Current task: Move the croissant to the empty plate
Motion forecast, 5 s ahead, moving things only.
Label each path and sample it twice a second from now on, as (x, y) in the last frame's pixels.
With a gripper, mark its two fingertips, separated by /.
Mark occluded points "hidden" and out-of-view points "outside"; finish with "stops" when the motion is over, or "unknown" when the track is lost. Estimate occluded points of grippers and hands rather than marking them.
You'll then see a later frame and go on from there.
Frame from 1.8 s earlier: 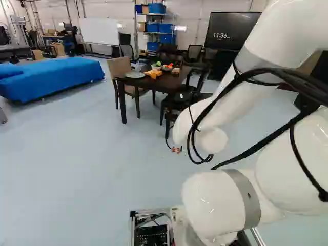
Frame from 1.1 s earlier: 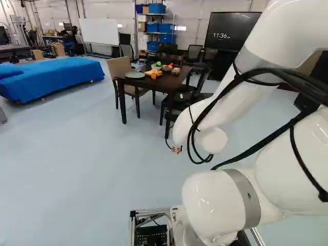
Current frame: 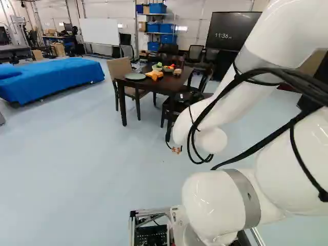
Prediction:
golden croissant: (154, 77) (155, 79) (156, 80) (157, 82) (158, 84) (159, 86) (160, 88) (161, 90) (162, 93) (162, 95) (164, 98)

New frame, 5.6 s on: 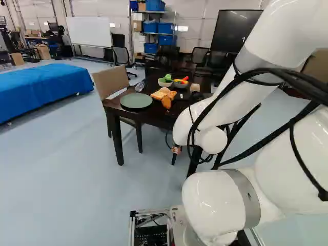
golden croissant: (166, 102) (167, 104) (168, 106) stops
robot's right gripper: (169, 113)/(191, 113) (169, 113)/(191, 113) (169, 113)/(191, 113) (169, 113)/(191, 113) (169, 113)/(191, 113) (169, 111)/(191, 111) (167, 103)/(189, 103) (166, 102)/(186, 102) (164, 101)/(183, 100) stops

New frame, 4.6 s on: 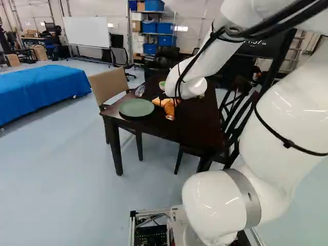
robot's right gripper: (163, 99)/(183, 99) (164, 100)/(183, 100) (164, 106)/(183, 106) (162, 111)/(182, 110) (162, 109)/(180, 108) stops

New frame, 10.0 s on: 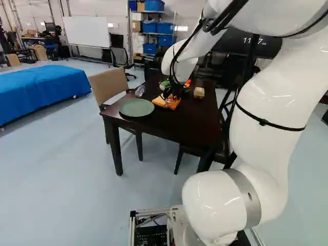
golden croissant: (171, 103) (172, 98) (167, 94) (162, 91) (154, 91) (147, 91) (141, 92) (140, 95) (140, 99) (140, 101) (140, 104)
robot's right gripper: (166, 101)/(176, 101) (167, 96)/(176, 96) (164, 91)/(174, 91) (157, 90)/(166, 89) (149, 89)/(158, 89) (140, 89)/(150, 88) (135, 91)/(144, 90) (135, 95)/(144, 94) (135, 100)/(144, 98) (135, 104)/(144, 102) (131, 103)/(149, 100)

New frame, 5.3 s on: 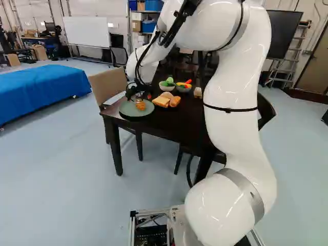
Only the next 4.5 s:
robot's right gripper: (131, 101)/(149, 99) (131, 97)/(149, 94) (135, 93)/(154, 91) (140, 91)/(160, 89) (144, 90)/(165, 88) (151, 93)/(173, 91) (160, 94)/(182, 93) (168, 96)/(190, 96) stops

